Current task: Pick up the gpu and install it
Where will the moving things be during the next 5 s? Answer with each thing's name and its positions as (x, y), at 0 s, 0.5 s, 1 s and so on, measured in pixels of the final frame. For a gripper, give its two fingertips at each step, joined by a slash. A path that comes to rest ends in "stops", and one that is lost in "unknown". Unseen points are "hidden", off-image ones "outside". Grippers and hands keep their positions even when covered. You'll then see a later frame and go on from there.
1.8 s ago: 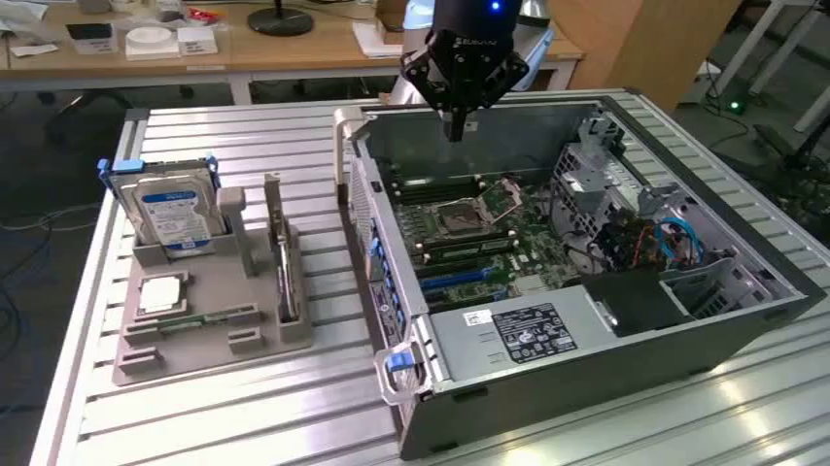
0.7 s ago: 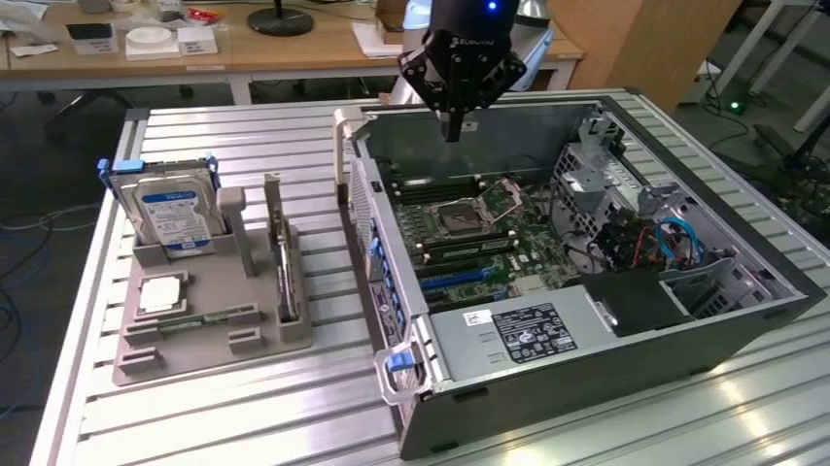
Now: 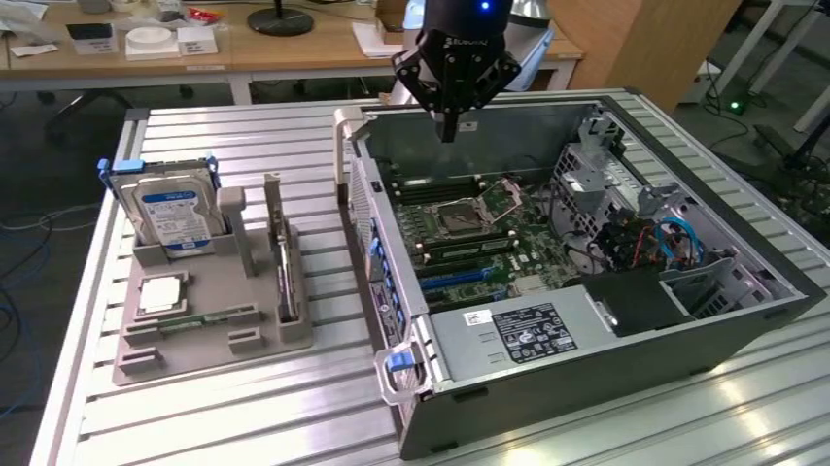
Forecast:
gripper: (445, 138)/(444, 138) (441, 139)/(440, 139) (437, 139)/(436, 139) (432, 139)/(431, 140) (426, 140)/(426, 140) (421, 140)/(421, 140) (416, 141)/(416, 141) (411, 141)/(411, 141) (406, 142)/(406, 142) (402, 142)/(401, 142) (397, 143)/(396, 143)

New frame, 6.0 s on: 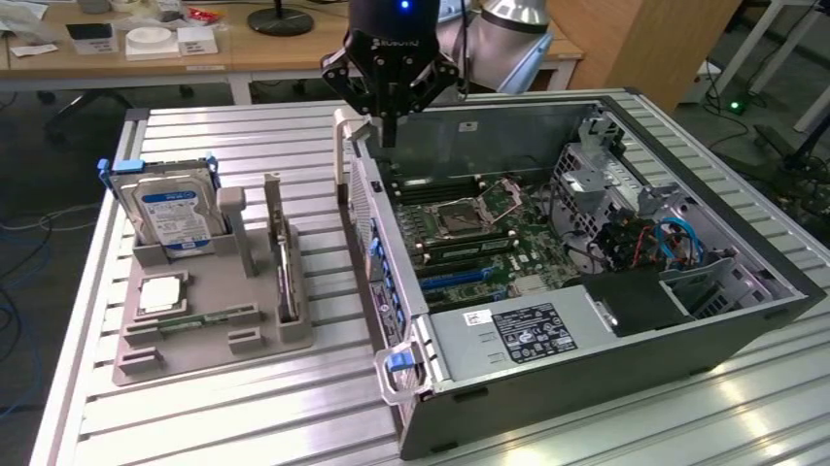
gripper: (388, 144)/(387, 144) (383, 144)/(382, 144) (378, 144)/(377, 144) (373, 145)/(373, 145) (369, 145)/(368, 145) (364, 146)/(363, 146) (359, 146)/(359, 146) (355, 147)/(354, 147) (349, 147)/(349, 147) (344, 148)/(343, 148) (339, 148)/(338, 148)

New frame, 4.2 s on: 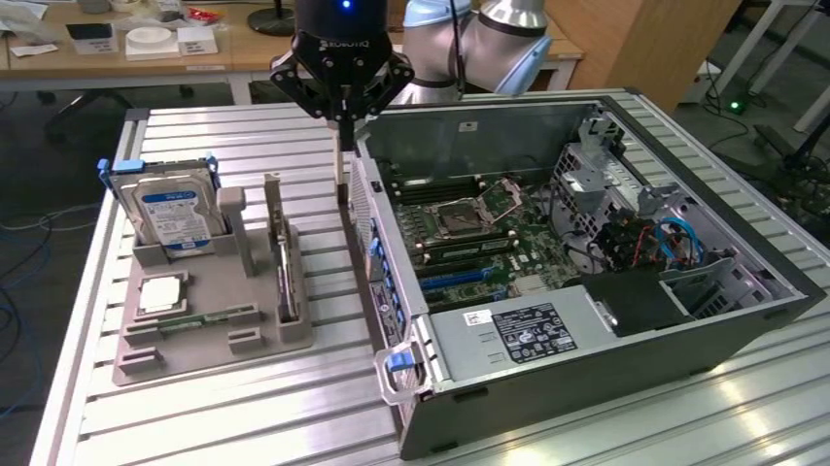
gripper: (347, 147)/(347, 147) (342, 148)/(341, 148) (337, 148)/(336, 148) (331, 149)/(331, 149) (326, 149)/(326, 149) (321, 150)/(320, 150) (316, 150)/(315, 150) (310, 151)/(310, 151) (305, 152)/(304, 152) (299, 152)/(298, 152) (290, 153)/(290, 153)

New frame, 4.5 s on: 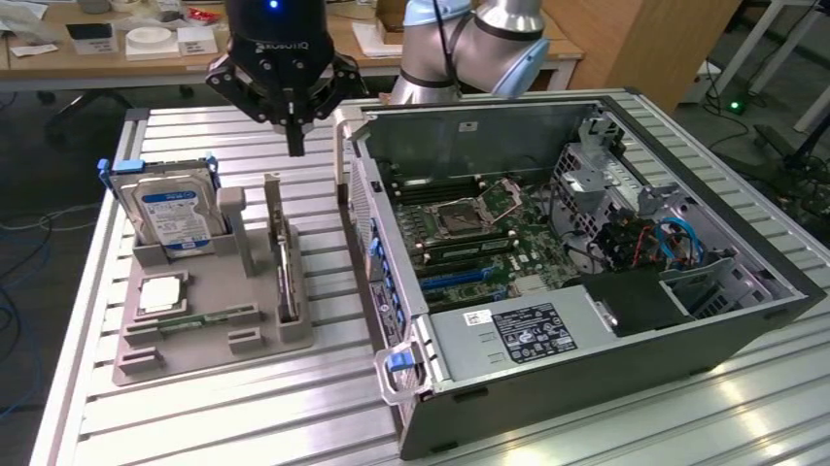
gripper: (299, 152)/(298, 152) (290, 153)/(290, 153) (281, 154)/(280, 154) (271, 155)/(270, 155) (260, 156)/(259, 156) (258, 156)/(257, 156) (258, 156)/(257, 156) (258, 156)/(257, 156) (264, 156)/(251, 157) (276, 154)/(238, 156) (285, 152)/(228, 155)

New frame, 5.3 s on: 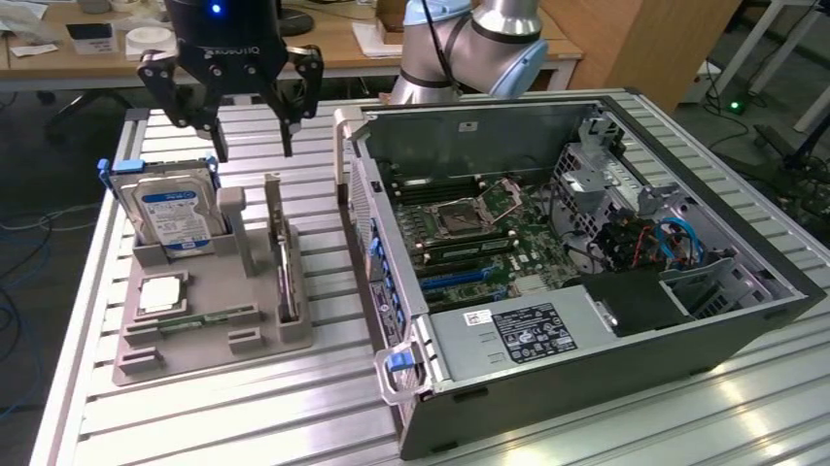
gripper: (286, 153)/(227, 157) (286, 156)/(227, 161) (286, 159)/(227, 164) (287, 161)/(227, 167) (287, 164)/(228, 170) (287, 168)/(229, 174) (288, 171)/(230, 177) (288, 175)/(231, 181) (289, 179)/(232, 185) (290, 184)/(233, 190) (290, 189)/(235, 195)

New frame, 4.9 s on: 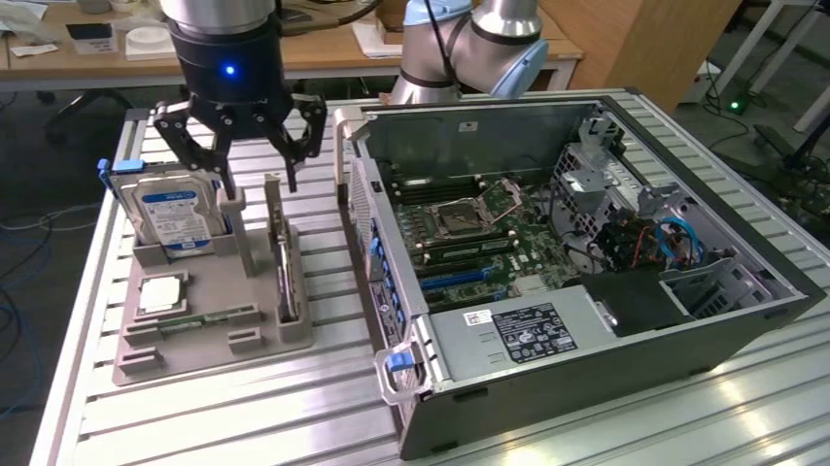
gripper: (290, 187)/(234, 194) (291, 194)/(236, 200) (292, 200)/(238, 207) (293, 206)/(239, 213) (293, 210)/(240, 217) (293, 212)/(240, 219) (294, 214)/(241, 221) stops

